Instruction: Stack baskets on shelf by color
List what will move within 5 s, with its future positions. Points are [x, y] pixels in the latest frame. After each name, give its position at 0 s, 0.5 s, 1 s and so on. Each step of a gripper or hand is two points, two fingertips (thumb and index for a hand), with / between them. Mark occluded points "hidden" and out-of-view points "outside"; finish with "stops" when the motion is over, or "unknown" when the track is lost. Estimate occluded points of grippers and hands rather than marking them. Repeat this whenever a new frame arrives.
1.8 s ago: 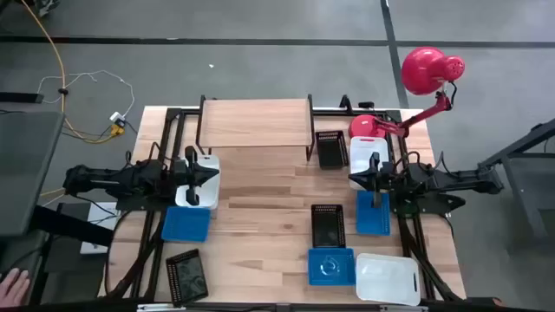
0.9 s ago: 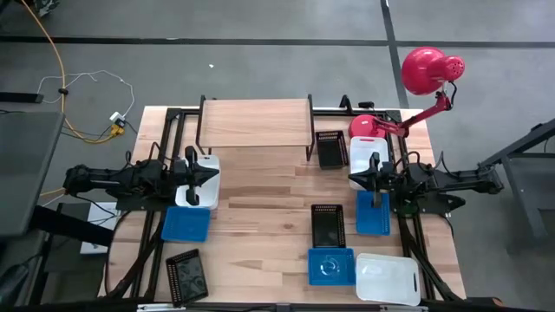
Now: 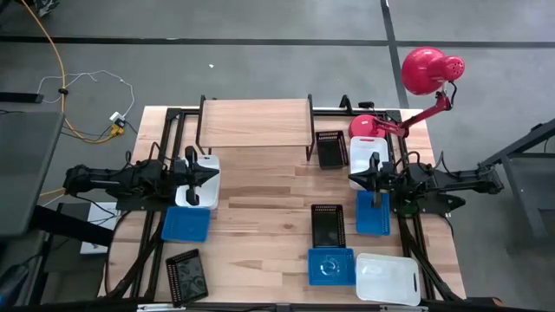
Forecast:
blue plastic basket: [373, 212] [373, 212] [373, 212] [373, 212] [373, 212] [373, 212] [373, 212] [374, 211] [376, 207] [330, 215] [331, 244]
robot's right gripper: [348, 176]/[348, 176] [348, 176]/[348, 176] [348, 176]/[348, 176] [357, 166]/[357, 166] [340, 190]/[342, 185] [356, 208]/[363, 206] [355, 210]/[362, 209] [354, 207]/[361, 206] [357, 204]/[357, 204] [319, 231]/[320, 231] [325, 268]/[325, 268]

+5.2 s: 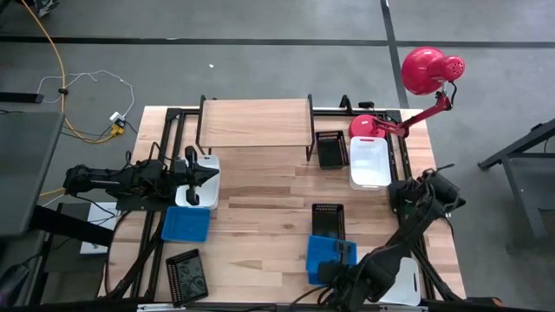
blue plastic basket: [331, 256] [331, 257] [319, 238] [296, 181] [286, 111] [289, 117] [289, 122] stops
robot's right gripper: [324, 274]/[324, 274] [326, 276]/[326, 276] [320, 272]/[320, 272] [269, 166]/[269, 166] [277, 107]/[277, 107] [276, 116]/[277, 115] [280, 116]/[285, 114] [302, 116]/[309, 113] [297, 113]/[299, 112] [294, 109]/[294, 108] [300, 107]/[300, 107]

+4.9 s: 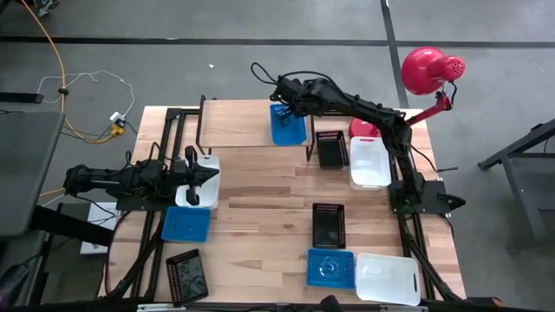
robot's right gripper: [299, 108]/[299, 108] [306, 104]/[306, 104] [301, 107]/[301, 107] [302, 132]/[302, 132] [304, 134]/[304, 134] [306, 135]/[306, 135] [310, 129]/[310, 129] [308, 173]/[308, 173] [336, 212]/[336, 212] [338, 261]/[338, 261] [321, 277]/[322, 277]

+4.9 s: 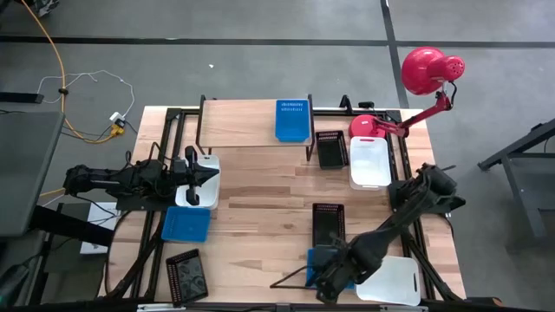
blue plastic basket: [330, 268] [330, 268] [330, 268] [330, 268] [331, 270] [279, 257] [280, 176] [292, 140] [304, 104] [317, 99] [314, 105]
robot's right gripper: [322, 275]/[322, 275] [322, 293]/[325, 285] [326, 294]/[328, 283] [329, 294]/[331, 283] [332, 291]/[332, 290] [285, 276]/[285, 276] [292, 183]/[292, 183] [305, 123]/[305, 123] [317, 104]/[317, 104] [345, 100]/[345, 100] [318, 114]/[318, 114]

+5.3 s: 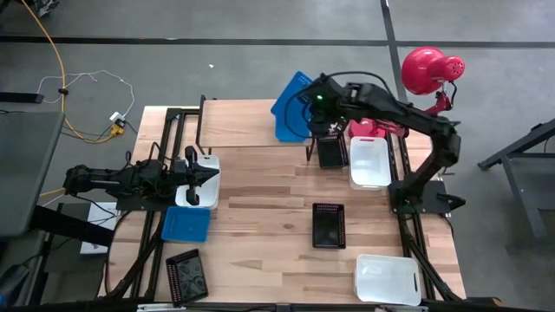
hand on the right: outside [356, 310]/[368, 302] outside outside outside outside outside outside outside outside [333, 306]/[330, 282]
robot's right gripper: [310, 110]/[310, 110] [309, 114]/[309, 114] [308, 122]/[308, 122] [308, 122]/[308, 122] [305, 120]/[305, 119] [309, 118]/[304, 111] [305, 113]/[301, 104] [301, 108]/[299, 99] [297, 103]/[295, 94] [300, 96]/[298, 88] [300, 95]/[298, 87]

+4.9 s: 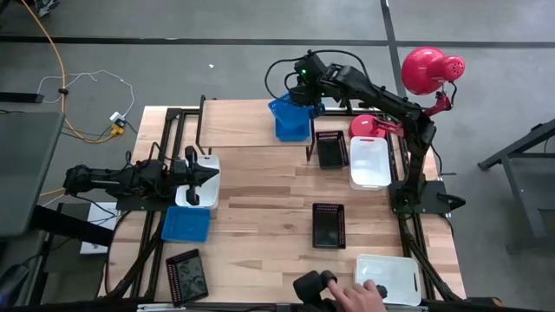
hand on the right: [334, 306]/[330, 283] [330, 304]/[327, 281] [335, 310]/[336, 297] outside outside outside outside outside outside outside outside
robot's right gripper: [300, 95]/[298, 87] [298, 94]/[296, 85] [299, 89]/[298, 84] [326, 124]/[326, 124] [317, 114]/[317, 114] [315, 105]/[315, 105] [308, 119]/[309, 118] [282, 127]/[287, 113] [272, 124]/[278, 110] [275, 123]/[281, 110] [278, 122]/[281, 114]

